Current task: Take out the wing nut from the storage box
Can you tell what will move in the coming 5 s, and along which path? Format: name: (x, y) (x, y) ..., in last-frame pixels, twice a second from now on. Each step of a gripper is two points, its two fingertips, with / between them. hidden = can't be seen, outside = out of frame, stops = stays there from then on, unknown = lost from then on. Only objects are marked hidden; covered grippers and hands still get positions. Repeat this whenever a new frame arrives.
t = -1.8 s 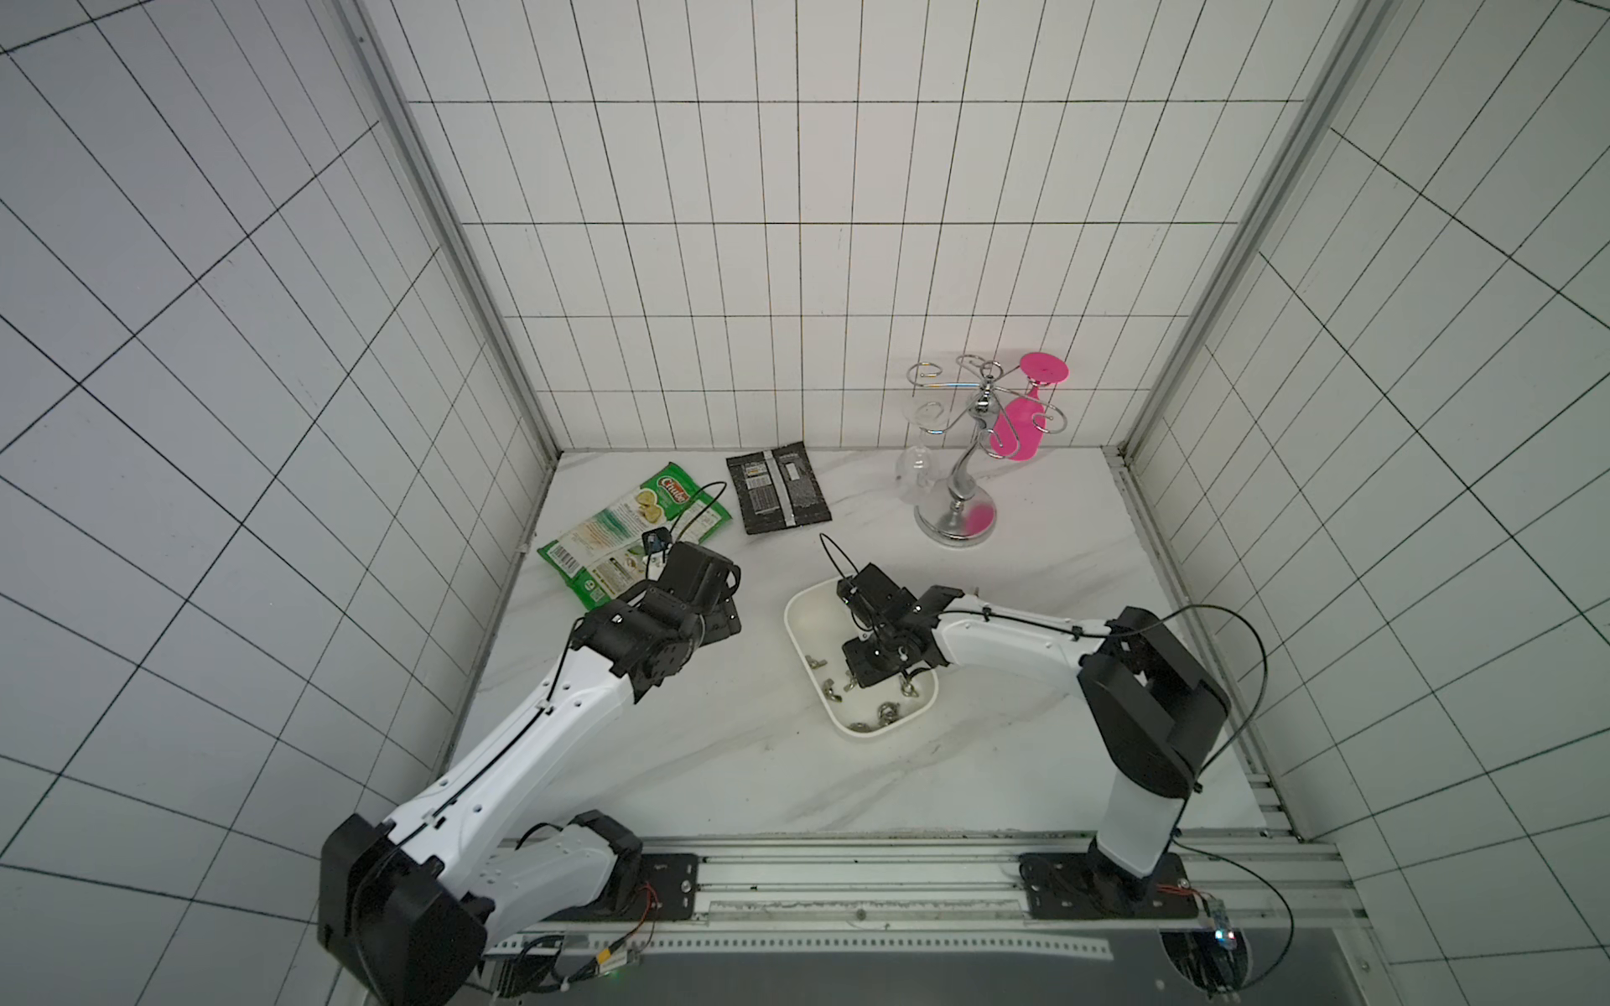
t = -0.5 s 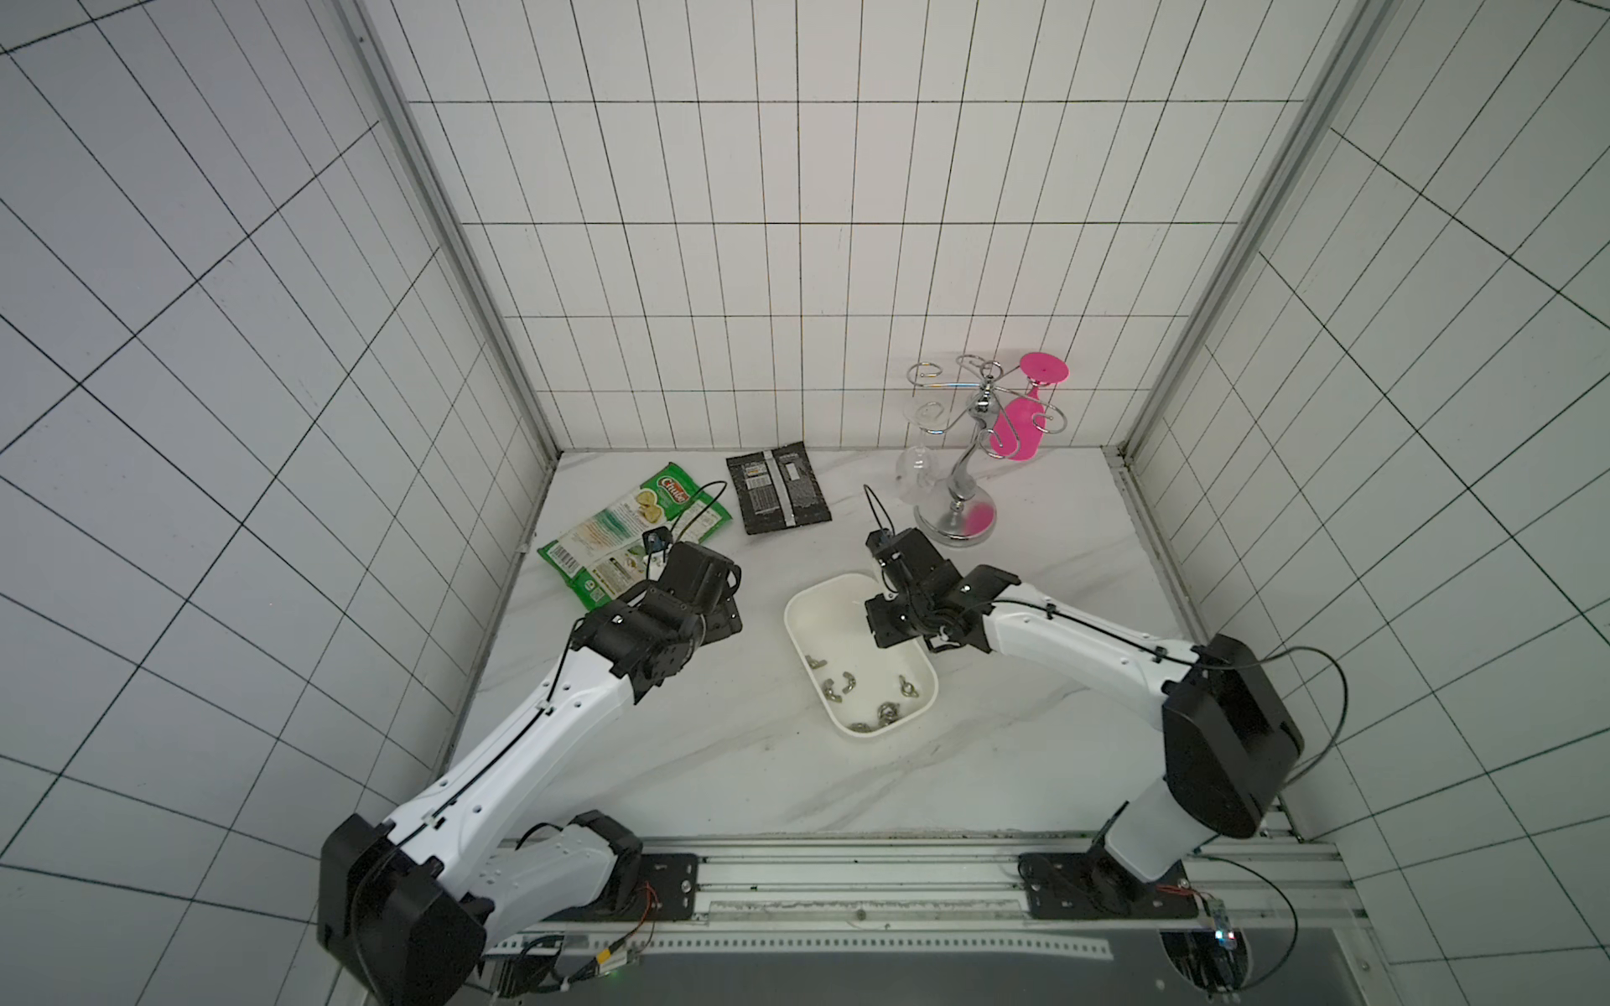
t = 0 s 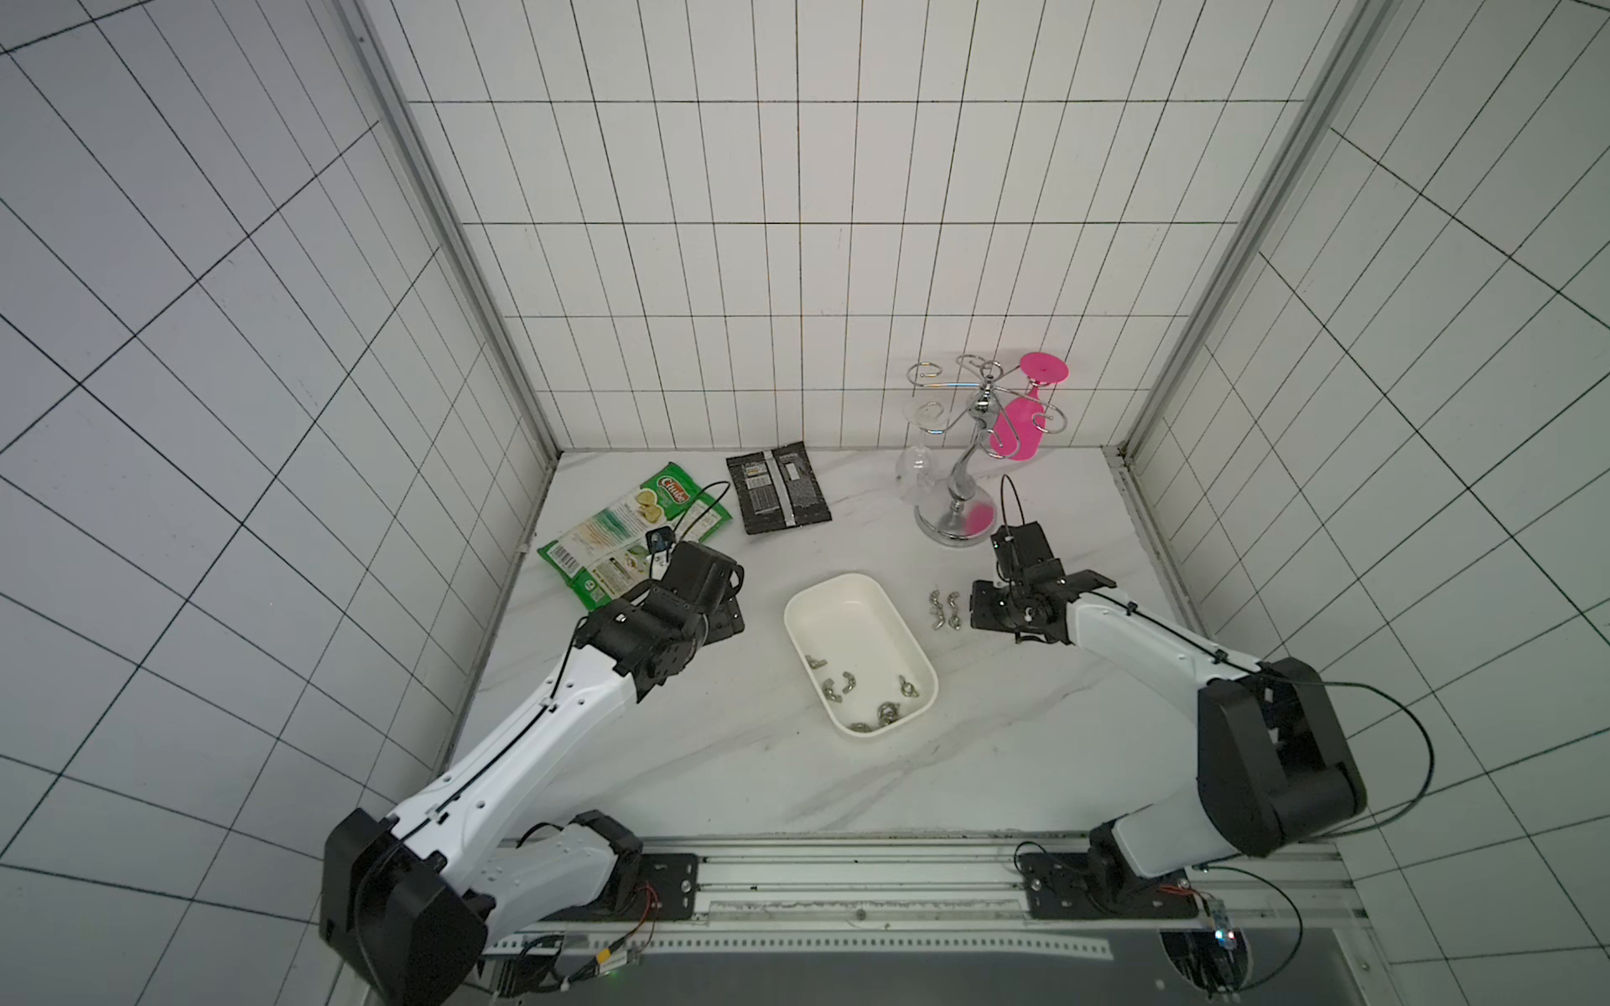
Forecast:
metal wing nut: (848, 682) (848, 682) (848, 682) (848, 682) (848, 682) (848, 682) (848, 682) (854, 669) (886, 637) (927, 623) (940, 637)
robot's right gripper: (979, 610)/(983, 611) (976, 614)/(980, 614) (969, 617)/(978, 619) (969, 599)/(983, 601) (872, 642)/(885, 638) (843, 680)/(860, 672) (843, 683)/(858, 676) (855, 666)/(860, 664) (871, 625)/(874, 624) (943, 611)/(947, 611) (942, 630)/(945, 630)

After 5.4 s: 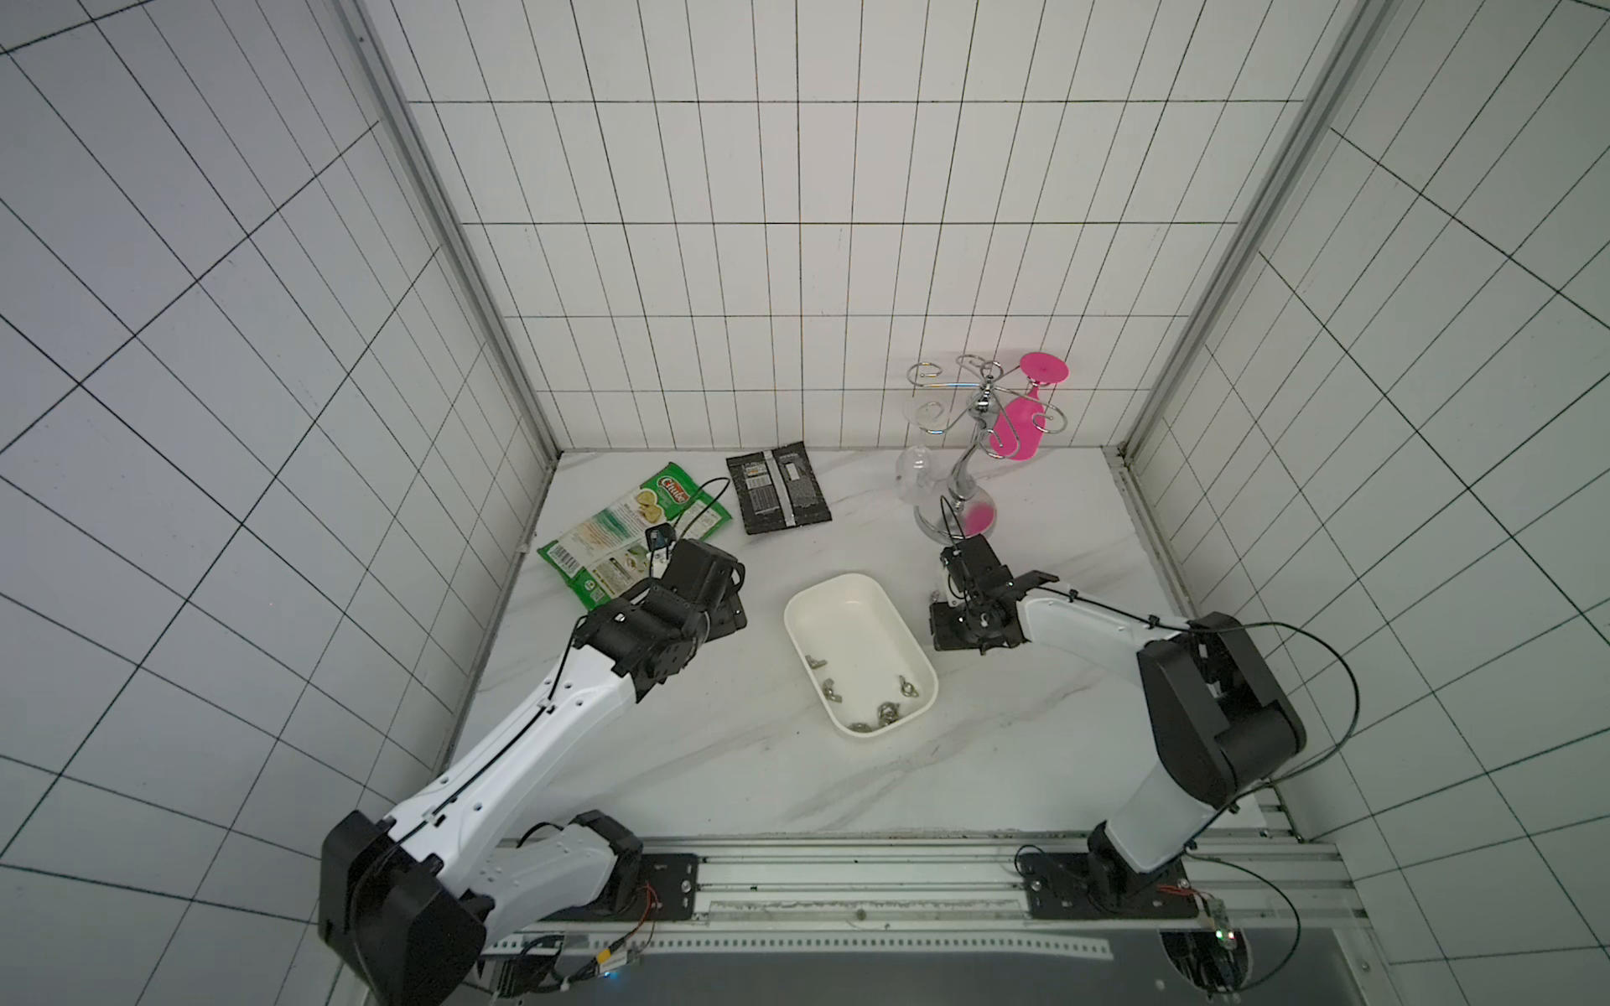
metal wing nut: (830, 689) (830, 689) (830, 689) (830, 689) (830, 689) (828, 686) (826, 683) (825, 682) (825, 681) (826, 672) (843, 650)
robot's right gripper: (941, 634)/(945, 634) (938, 634)/(944, 634) (940, 624)/(954, 624) (876, 631)/(894, 624) (845, 686)/(867, 672) (839, 702)/(856, 690) (857, 667)/(859, 665) (841, 652)/(855, 644) (823, 705)/(842, 690) (823, 662)/(831, 657) (838, 629)/(841, 628)

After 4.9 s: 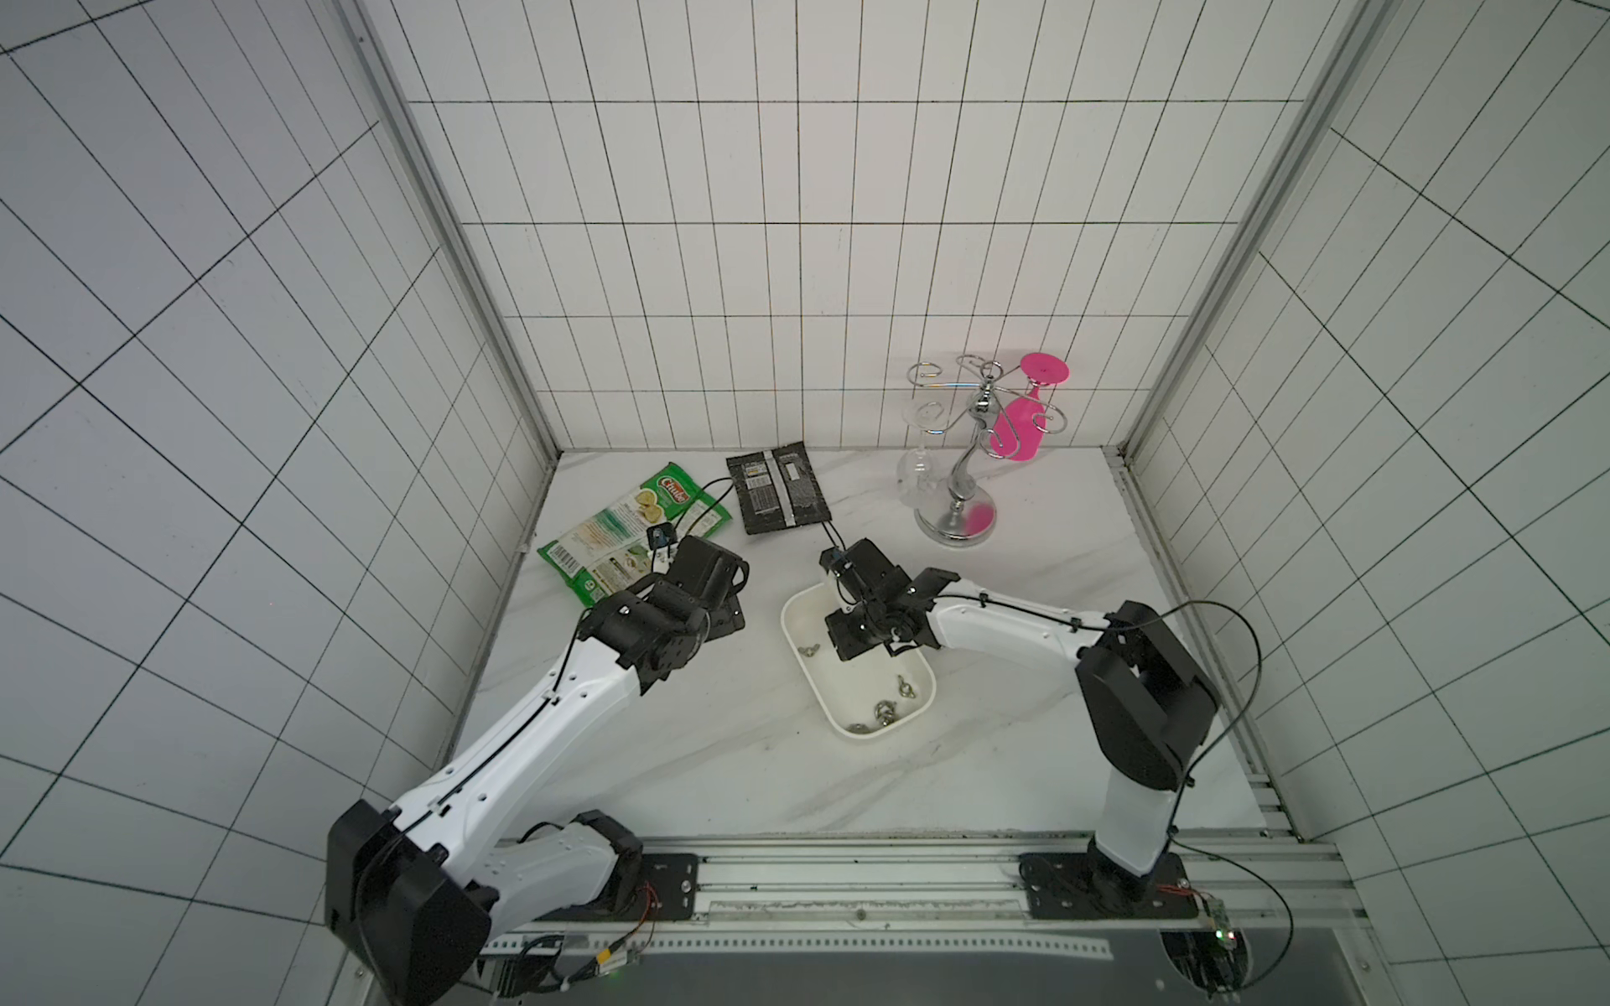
metal wing nut: (840, 651) (853, 645) (853, 655) (855, 648) (854, 649) (877, 636) (927, 622) (950, 636) stops
robot's right gripper: (838, 634)/(840, 633) (846, 631)/(849, 630) (845, 648)/(853, 646) (847, 635)/(860, 631) (847, 647)/(856, 644) (854, 629)/(859, 627) (945, 613)/(950, 612) (949, 628)/(954, 628) stops

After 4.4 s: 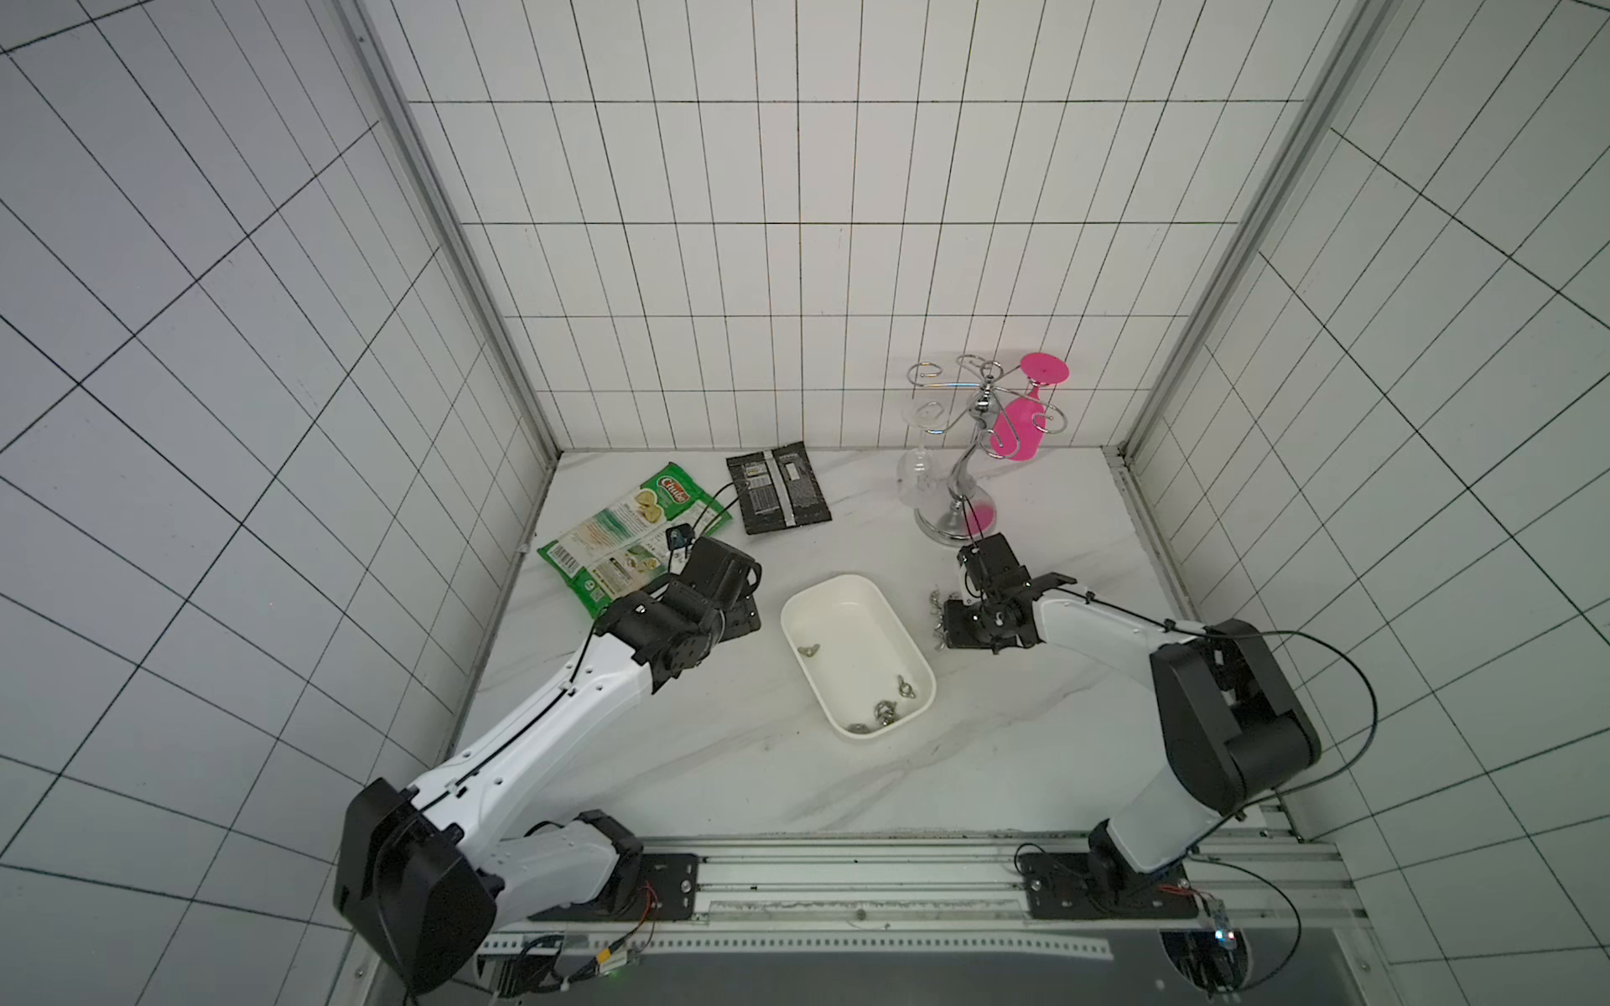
white storage box: (858, 656) (858, 656) (858, 656) (858, 656) (858, 656) (854, 649) (835, 625) (825, 611) stops
metal wing nut: (810, 651) (810, 651) (810, 651) (810, 651) (810, 651) (808, 642) (800, 610) (802, 594) stops
robot's right gripper: (951, 633)/(956, 633) (952, 637)/(956, 638) (948, 637)/(961, 637) (908, 610)/(931, 606) (902, 636)/(921, 630) (893, 637)/(899, 635) (880, 625)/(885, 626) (861, 618)/(878, 625) (853, 576)/(885, 576) (821, 615)/(843, 602) (801, 599)/(820, 587)

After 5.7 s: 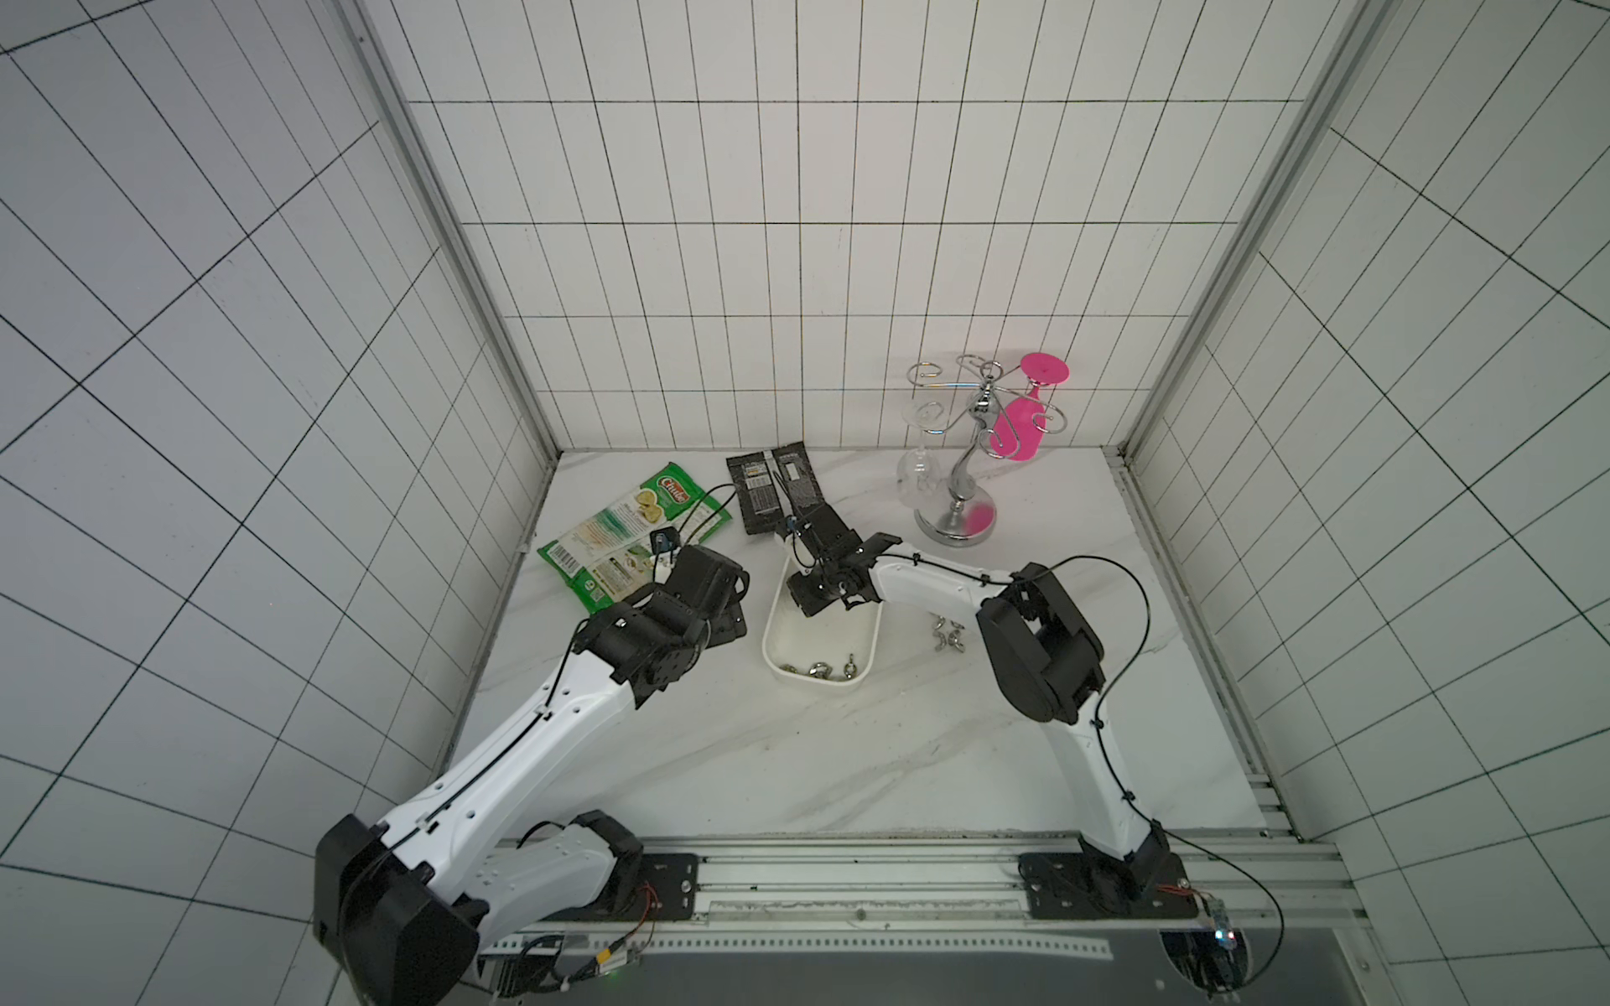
metal wing nut: (802, 594) (804, 597) (805, 601) (869, 616) (933, 630) (961, 637) stops
robot's right gripper: (795, 594)/(809, 585) (793, 596)/(802, 590) (800, 596)/(804, 593) (833, 577)/(836, 576) (936, 603)/(940, 602) (976, 633)/(980, 633) (975, 636)/(979, 637) (969, 639)/(979, 640) (965, 615)/(986, 617) (886, 593)/(915, 596) (870, 608)/(884, 609)

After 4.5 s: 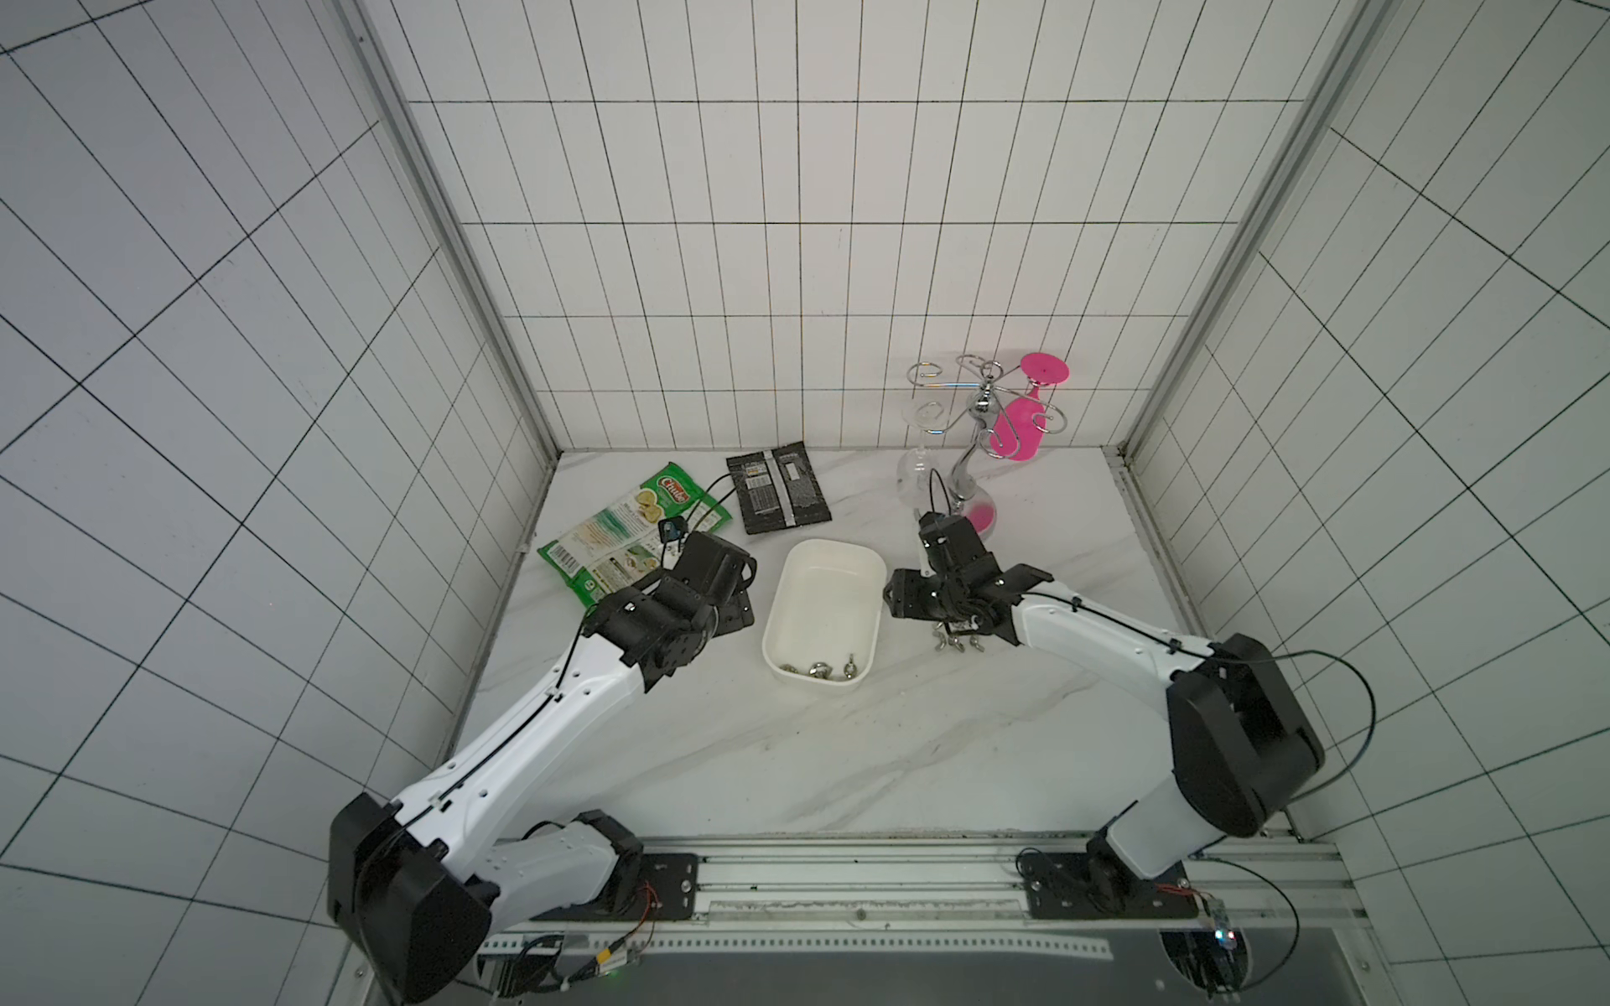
white storage box: (825, 611) (825, 611) (831, 637) (823, 670) stops
robot's right gripper: (886, 593)/(915, 596) (870, 608)/(884, 609) (868, 614)/(873, 613) (838, 630)/(841, 627) (829, 635)/(831, 629) (833, 652)/(840, 628) (855, 654)/(862, 635) (858, 684)/(866, 667) (862, 675)/(871, 659) stops

